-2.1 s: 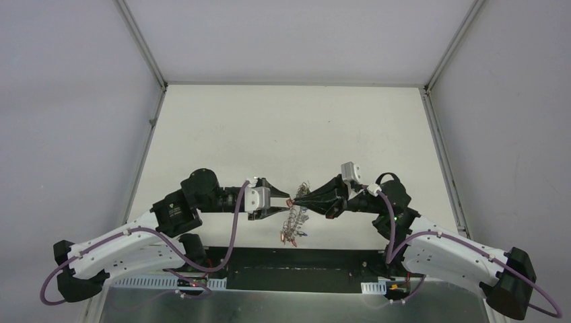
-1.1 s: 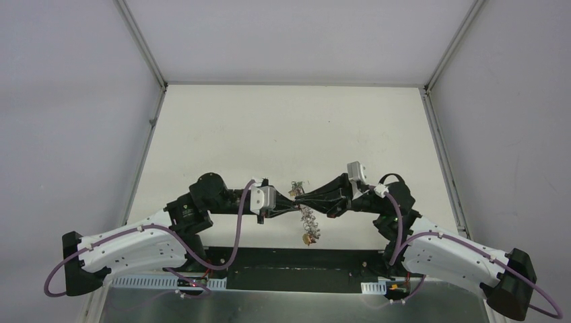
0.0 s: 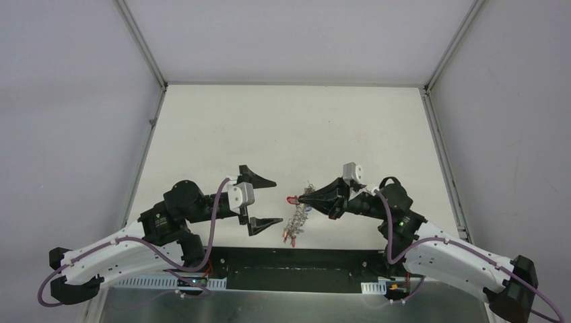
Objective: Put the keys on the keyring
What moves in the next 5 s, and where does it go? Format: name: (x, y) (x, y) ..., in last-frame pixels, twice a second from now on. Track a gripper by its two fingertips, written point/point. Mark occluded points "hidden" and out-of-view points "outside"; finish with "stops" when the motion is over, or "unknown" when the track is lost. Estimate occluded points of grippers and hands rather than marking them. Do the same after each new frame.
metal keyring disc with tagged keys: (299, 214) (302, 216) (301, 205) (301, 195) stops
robot's left gripper: (276, 185)/(283, 217) (269, 181)/(282, 209) (265, 182)/(282, 199) (272, 200)/(292, 209) (270, 206)/(292, 205) (266, 212)/(288, 207) (270, 216)/(292, 211) (268, 211)/(290, 208) (262, 206)/(283, 202) stops
robot's right gripper: (299, 198)/(299, 198) (300, 193)/(300, 193) (297, 171)/(298, 170) (309, 154)/(330, 146) (335, 175)/(356, 178) (329, 195)/(350, 201) (321, 202)/(337, 205) (313, 207)/(321, 207) (313, 211)/(316, 211) (316, 197)/(324, 198) (321, 203)/(328, 206)

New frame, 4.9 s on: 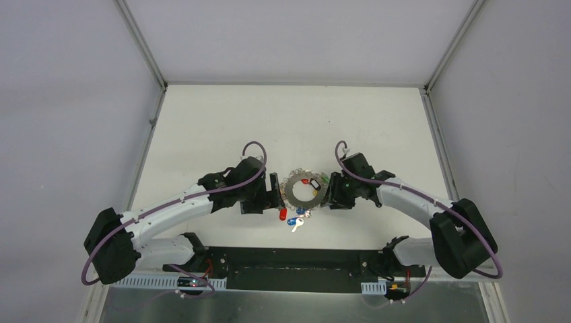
metal keyring disc with tagged keys: (303, 191) (303, 191) (302, 191) (301, 195) (293, 211) (293, 211) (293, 211) (293, 211) (293, 211) (293, 210) (295, 203)
robot's left gripper: (263, 211)/(284, 206) (265, 209)/(285, 205) (260, 198)/(281, 195) (251, 200)/(272, 195) (241, 201)/(261, 195) (253, 210)/(271, 202) (251, 210)/(266, 200) (251, 213)/(266, 203) (251, 214)/(266, 204) (250, 215)/(266, 205) (250, 199)/(266, 192)
robot's right gripper: (321, 204)/(329, 206) (314, 201)/(323, 204) (309, 188)/(323, 191) (282, 202)/(297, 200) (275, 215)/(289, 211) (284, 193)/(291, 191) (278, 186)/(283, 184) (285, 187)/(293, 184) (288, 191)/(292, 189) (291, 188)/(291, 188) (295, 181)/(295, 181)

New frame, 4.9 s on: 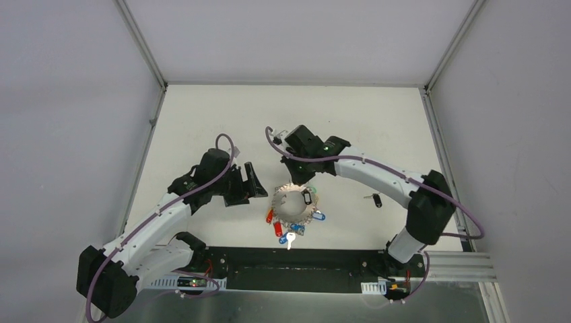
metal keyring disc with tagged keys: (294, 205) (297, 198) (297, 197) (299, 200) (302, 203) (304, 204) (299, 203) (283, 202) (277, 200) (274, 205) (268, 207)
robot's left gripper: (250, 200)/(266, 193) (256, 163)/(270, 164) (279, 154)/(284, 167) (296, 170)/(297, 184) (298, 174)/(298, 180) (301, 180)/(301, 180) (297, 180)/(297, 180) (284, 178)/(284, 178) (273, 179)/(273, 179) (270, 184)/(270, 184) (269, 184)/(269, 184)
robot's right gripper: (294, 181)/(294, 181) (305, 174)/(305, 174) (303, 181)/(303, 181) (302, 182)/(302, 182) (301, 180)/(301, 180) (301, 181)/(301, 181) (301, 189)/(303, 172) (296, 187)/(298, 169) (281, 184)/(282, 172) (270, 182)/(271, 173) (274, 191)/(273, 182)

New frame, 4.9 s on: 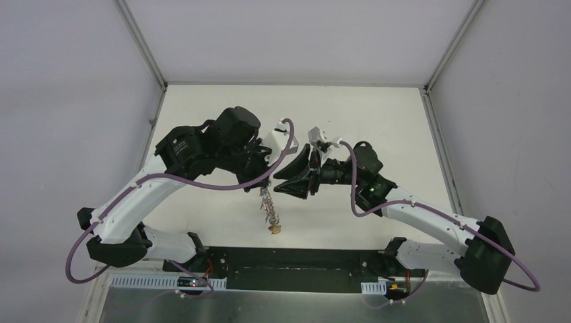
metal keyring disc with tagged keys: (269, 206) (268, 209) (273, 207) (266, 197) (271, 210) (277, 209) stops
robot's left gripper: (269, 184)/(269, 184) (269, 184)/(269, 184) (269, 185)/(269, 185) (268, 188)/(268, 188) (267, 181)/(271, 190) (264, 183)/(270, 199) (273, 186)/(278, 200) (278, 185)/(280, 196) (277, 197)/(278, 204) (281, 194)/(282, 200) (279, 192)/(281, 197)
robot's right gripper: (273, 188)/(273, 177) (270, 196)/(269, 188) (271, 190)/(271, 180) (268, 189)/(268, 189) (270, 191)/(270, 191) (276, 191)/(276, 191) (281, 196)/(281, 196) stops

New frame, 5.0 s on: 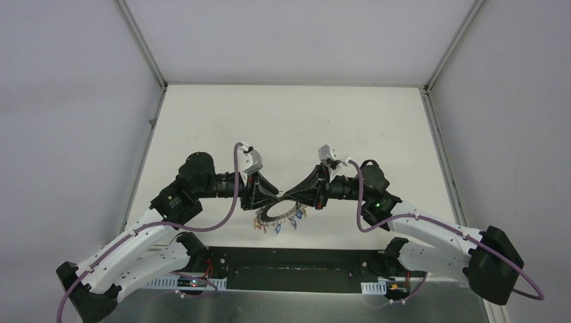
metal keyring disc with tagged keys: (280, 210) (282, 209) (281, 209) (279, 212) (278, 207) (274, 208) (270, 210) stops
robot's left gripper: (279, 192)/(281, 197) (282, 195)/(283, 198) (283, 193)/(283, 196) (283, 194)/(283, 194) (277, 189)/(277, 189) (271, 184)/(271, 184) (269, 192)/(269, 192) (267, 190)/(267, 190) (267, 191)/(267, 191) (267, 191)/(267, 191) (263, 185)/(266, 196)
robot's right gripper: (283, 195)/(283, 195) (284, 196)/(284, 196) (284, 196)/(284, 196) (284, 195)/(284, 195) (285, 197)/(286, 182) (281, 194)/(282, 178) (270, 188)/(270, 183) (277, 192)/(276, 181) (269, 194)/(268, 186) (266, 191)/(266, 191) (268, 193)/(268, 193)

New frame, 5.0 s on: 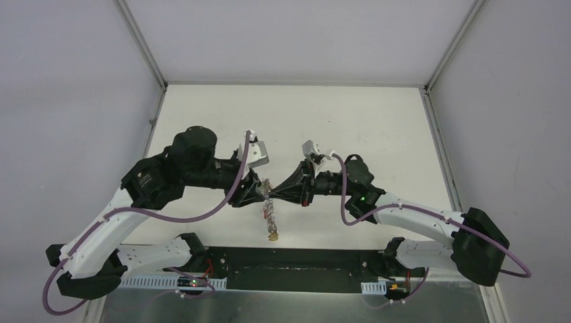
robot's left gripper: (262, 185)/(266, 197) (265, 191)/(268, 201) (274, 189)/(275, 193) (273, 191)/(274, 196) (270, 193)/(271, 198) (275, 196)/(275, 198) (275, 196)/(275, 199) (275, 198)/(275, 198) (276, 194)/(277, 197) stops

